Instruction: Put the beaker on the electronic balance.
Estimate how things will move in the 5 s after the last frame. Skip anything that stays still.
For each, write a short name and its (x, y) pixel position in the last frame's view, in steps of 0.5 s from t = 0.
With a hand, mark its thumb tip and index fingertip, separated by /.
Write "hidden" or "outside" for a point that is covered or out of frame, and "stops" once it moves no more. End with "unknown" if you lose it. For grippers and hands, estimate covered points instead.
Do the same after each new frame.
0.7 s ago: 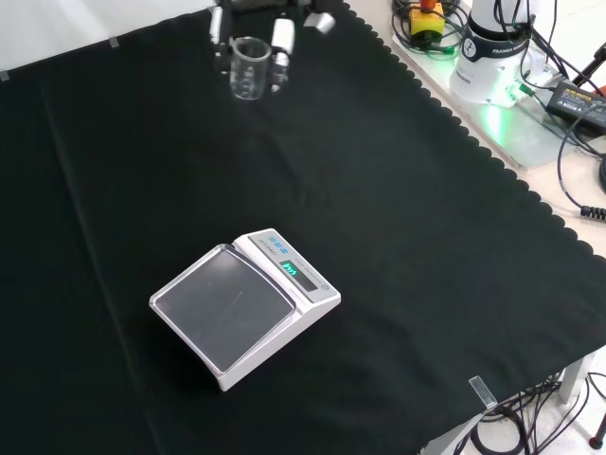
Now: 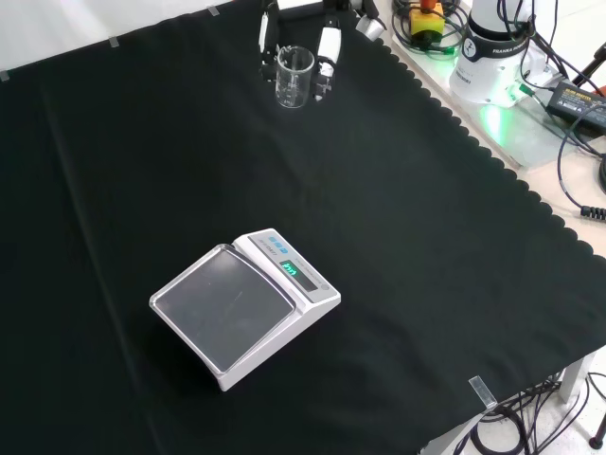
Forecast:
clear glass beaker: (294, 77) (269, 89) (237, 113) (205, 162) (217, 224) (219, 254) (218, 269) (217, 283) (220, 287) (224, 287) (225, 288)
white and black robot hand: (318, 94)/(270, 77) (295, 104)/(246, 89) (265, 127)/(215, 114) (235, 173)/(185, 164) (249, 232)/(196, 226) (247, 263)/(197, 251) (246, 278)/(197, 267) (245, 293)/(197, 282) (249, 296)/(200, 287) (254, 297)/(204, 288) (252, 297)/(194, 285)

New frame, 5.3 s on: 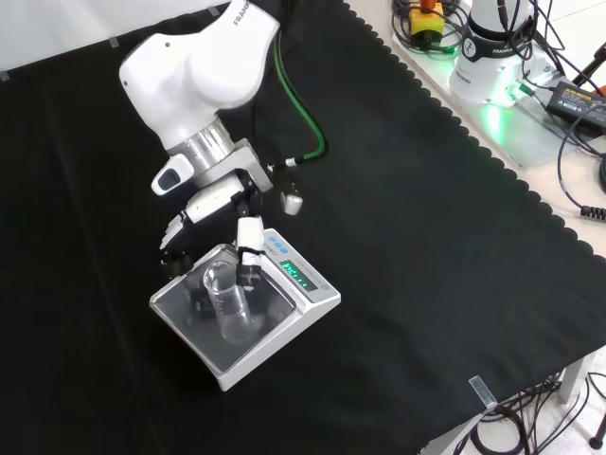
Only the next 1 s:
white and black robot hand: (247, 283)/(179, 270) (247, 247)/(181, 250) (246, 136)/(174, 172)

